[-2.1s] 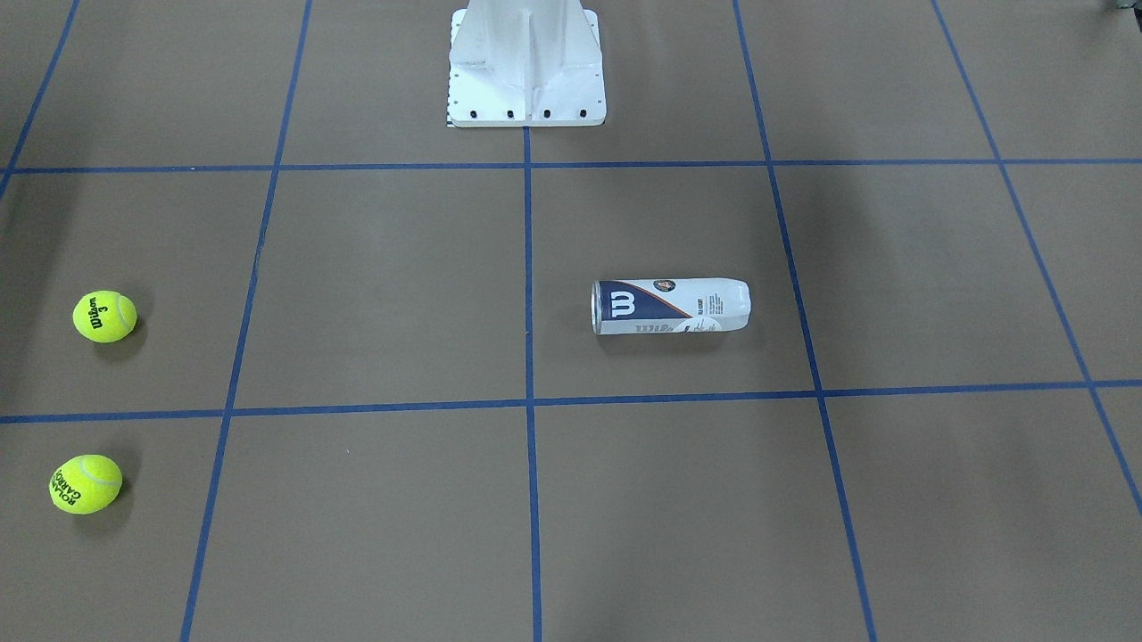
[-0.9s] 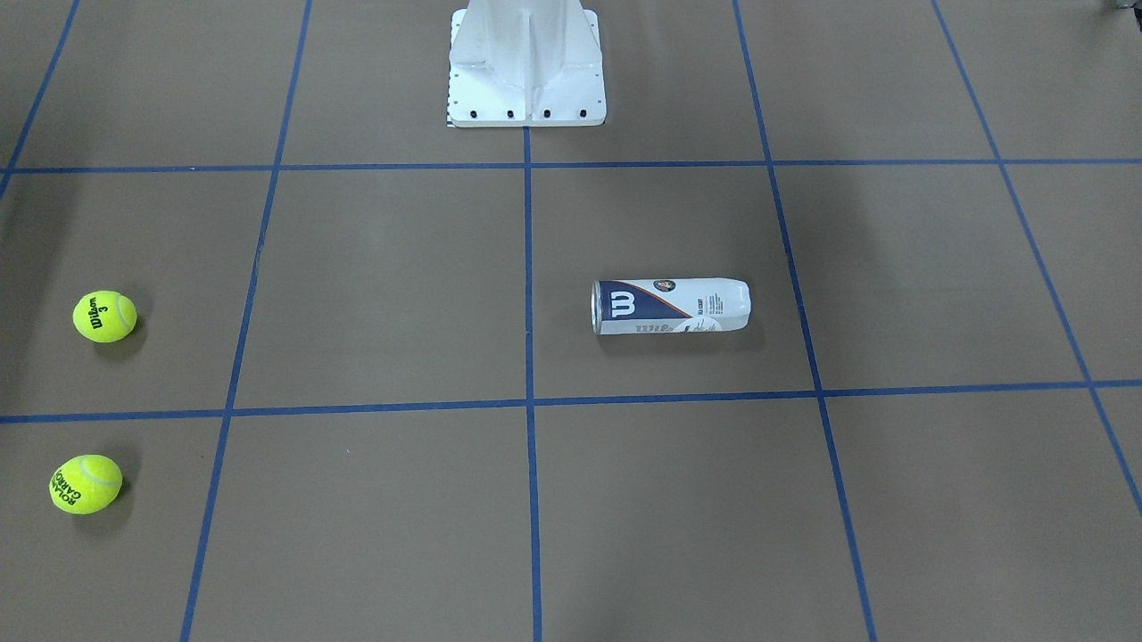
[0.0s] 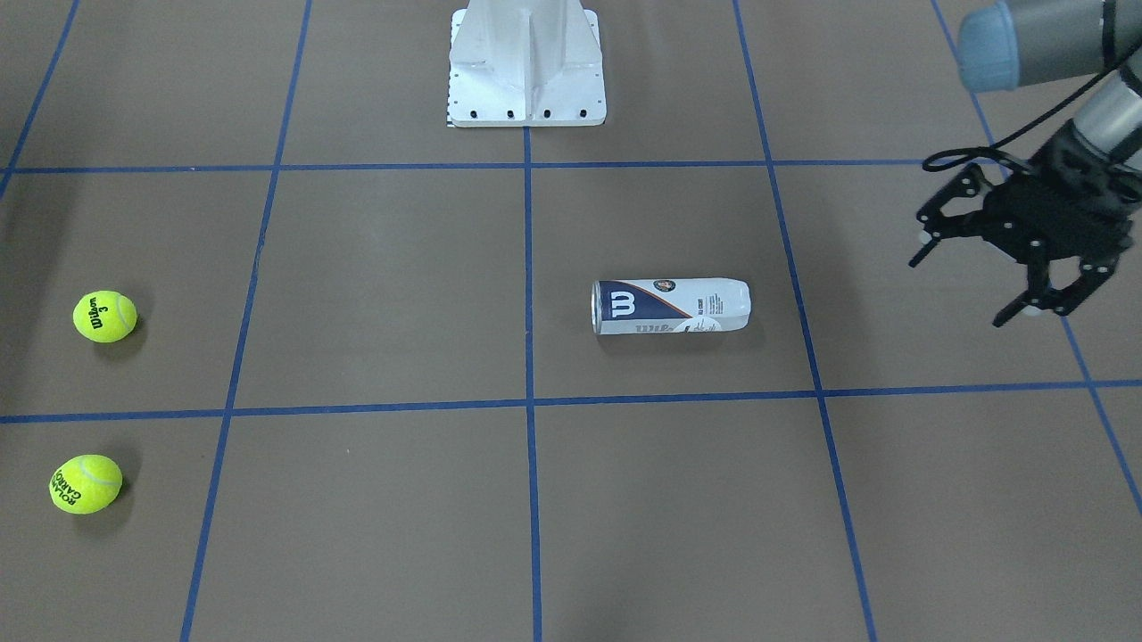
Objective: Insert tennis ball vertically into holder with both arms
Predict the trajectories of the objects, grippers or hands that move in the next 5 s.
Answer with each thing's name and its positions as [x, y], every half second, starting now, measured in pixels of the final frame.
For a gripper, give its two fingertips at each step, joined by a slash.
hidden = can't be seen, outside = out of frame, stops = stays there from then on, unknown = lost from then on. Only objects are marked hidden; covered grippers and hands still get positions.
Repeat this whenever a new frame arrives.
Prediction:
robot's left gripper: [1007, 320]/[928, 266] [764, 284]/[717, 221] [620, 281]/[597, 222] [585, 287]/[572, 230] [590, 306]/[582, 252] [595, 314]/[587, 262] [597, 324]/[589, 273] [596, 327]/[589, 276] [594, 329]/[588, 279] stops

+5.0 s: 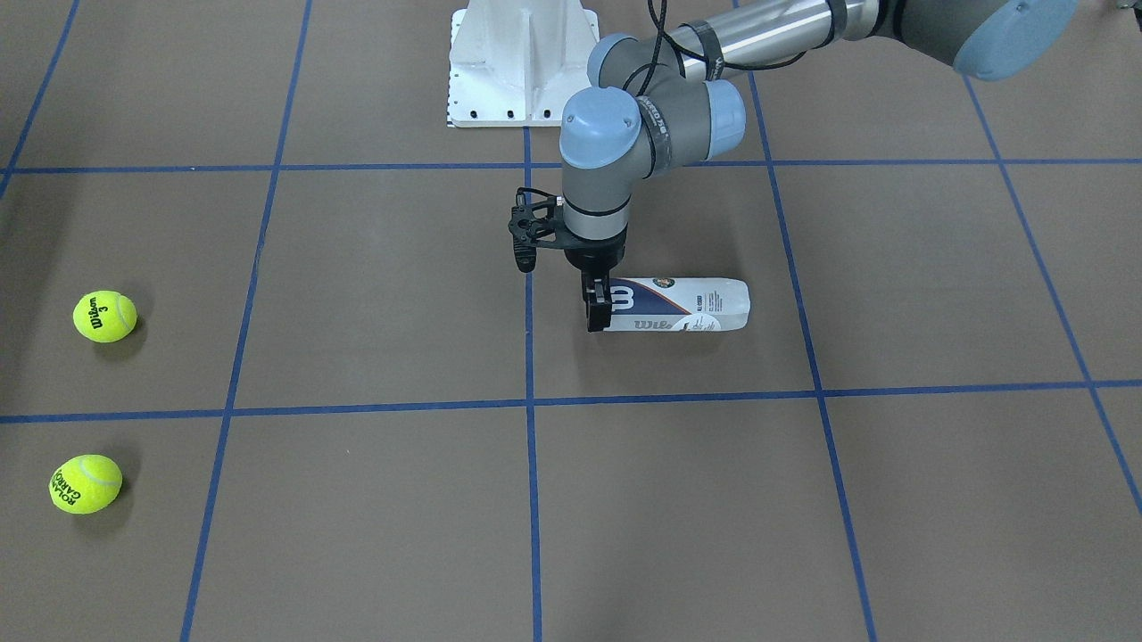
white and blue tennis ball can: [671, 305] [638, 299] [571, 293] [513, 291] [527, 301] [541, 312] [555, 323] stops
robot's left gripper: [593, 329]/[587, 287] [559, 318]/[549, 276] [490, 300]/[463, 256] [500, 290]/[458, 242] [552, 316]/[510, 267] [570, 311]/[526, 262] [578, 313]/[535, 267] [579, 314]/[536, 268] [579, 315]/[535, 269] [588, 317]/[534, 261] [577, 287]/[520, 226]

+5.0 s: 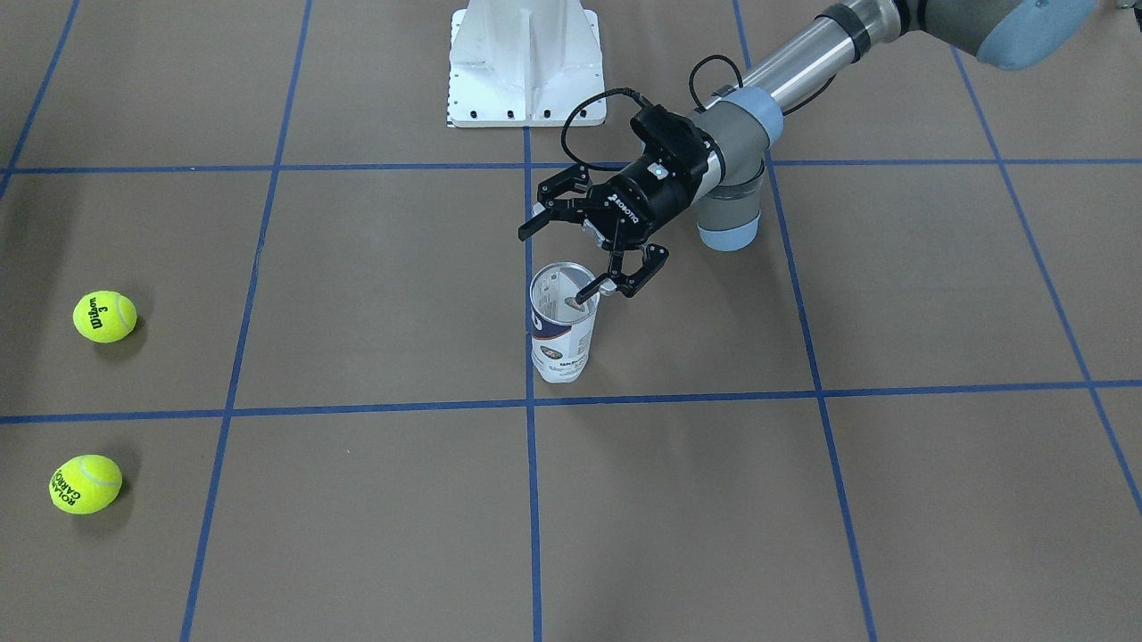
robot's left gripper: [577, 288]/[520, 227] [663, 261]/[599, 208] [724, 273]/[661, 226] [726, 289]/[665, 245] [725, 295]/[664, 252] [725, 302]/[665, 259] [726, 303]/[665, 261] [726, 305]/[665, 263] [727, 308]/[667, 267] [728, 309]/[667, 268] [710, 320]/[650, 279]
robot's right gripper: outside outside outside [31, 300]/outside [94, 303]/[22, 309] [107, 305]/[34, 314] [119, 309]/[46, 319] [123, 317]/[51, 327] [130, 317]/[59, 328] [128, 318]/[74, 327] [134, 313]/[83, 324]

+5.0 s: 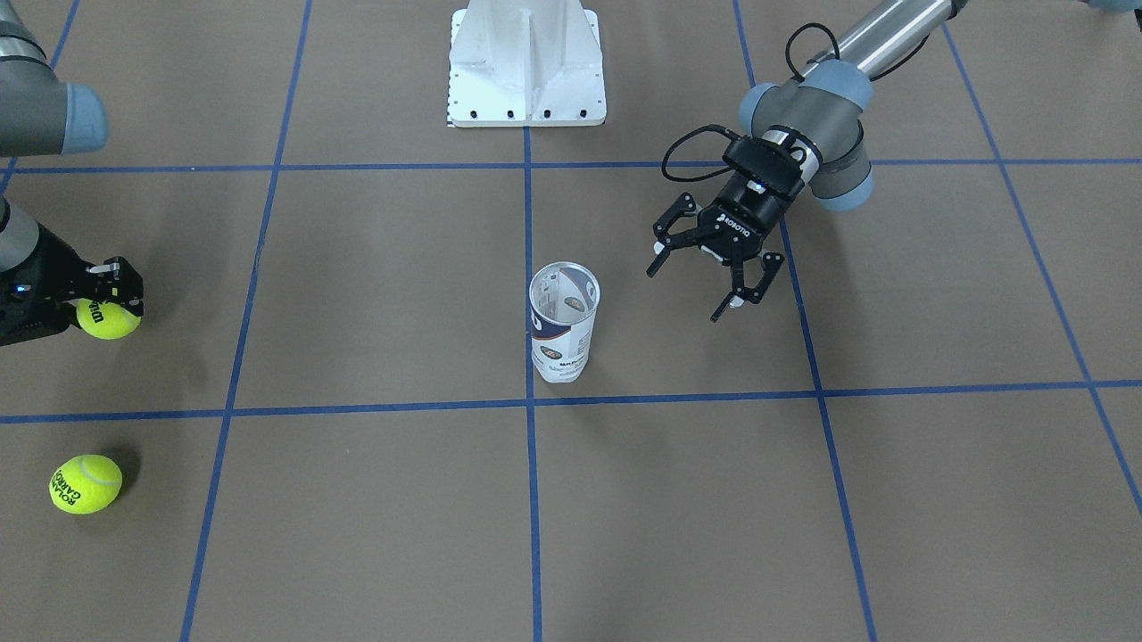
yellow Wilson tennis ball: [109, 314] [112, 317] [116, 319] [119, 321] [123, 322] [125, 323] [125, 324] [125, 325] [126, 324] [131, 324] [137, 322]
robot's left gripper: [711, 319]/[651, 278] [679, 332]/[624, 291] [634, 308]/[586, 267] [600, 310]/[552, 267] [614, 329]/[564, 287] [606, 338]/[556, 296] [594, 342]/[544, 300] [595, 356]/[543, 315] [589, 368]/[537, 327] [581, 368]/[530, 327] [568, 367]/[518, 325]
robot's right gripper: [134, 313]/[83, 324] [133, 314]/[83, 329] [141, 316]/[90, 332] [151, 318]/[100, 333] [155, 319]/[103, 335] [156, 320]/[104, 336] [156, 321]/[104, 337] [156, 321]/[104, 337] [157, 321]/[105, 337] [158, 321]/[106, 337] [168, 320]/[115, 337]

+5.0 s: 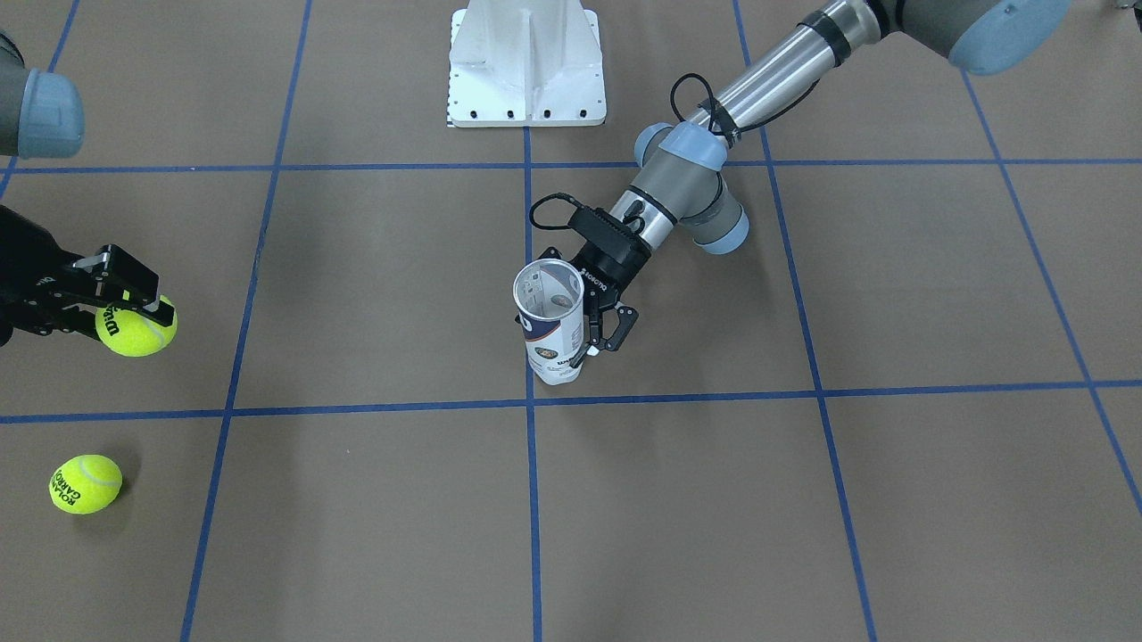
yellow Wilson tennis ball: [136, 323] [195, 312] [298, 280] [402, 251] [475, 260] [548, 270] [553, 283] [551, 292] [550, 298] stops
robot's right gripper: [167, 320]/[115, 337] [217, 312]/[165, 327] [326, 278]/[273, 293] [471, 232]/[416, 249] [568, 234]/[511, 249] [584, 274]/[526, 286] [579, 283]/[523, 293] [576, 285]/[519, 294] [585, 278]/[508, 291] [586, 276]/[510, 289] [563, 289]/[539, 294]

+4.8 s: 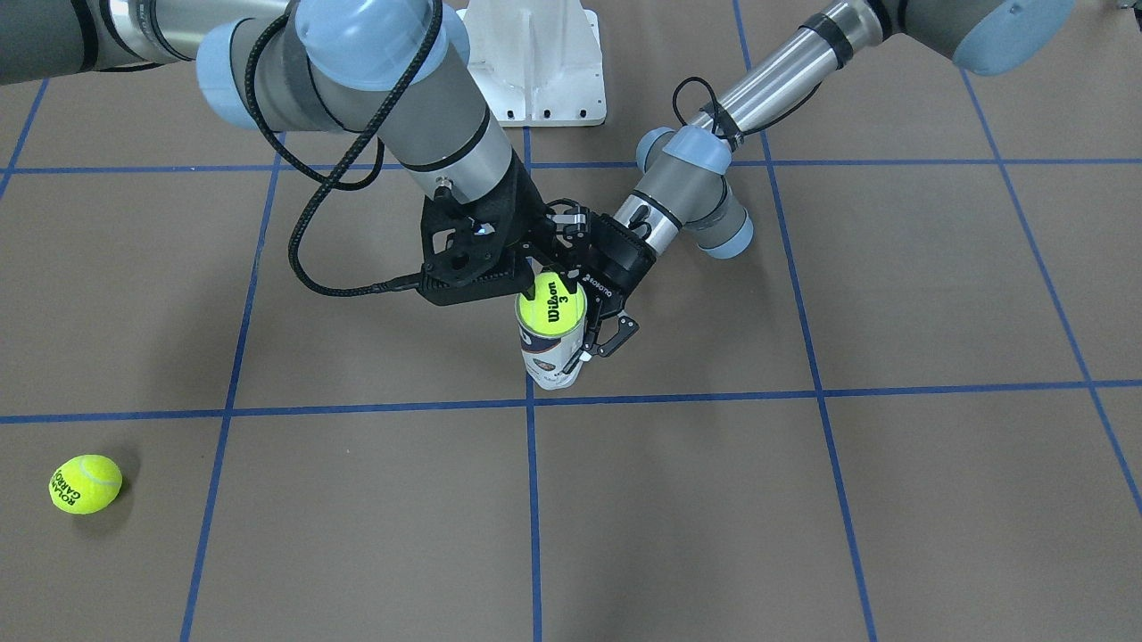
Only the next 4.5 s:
yellow Wilson tennis ball: [551, 303] [551, 313] [551, 323] [551, 326] [551, 326] [551, 325] [552, 325] [555, 327] stops
robot's right gripper: [571, 287]/[531, 294] [551, 293]/[551, 293] [548, 296]/[548, 296] [555, 294]/[555, 294] [535, 306]/[534, 306] [277, 422]/[229, 428] [82, 483]/outside [66, 499]/outside [109, 483]/[25, 508] [119, 470]/[38, 493]

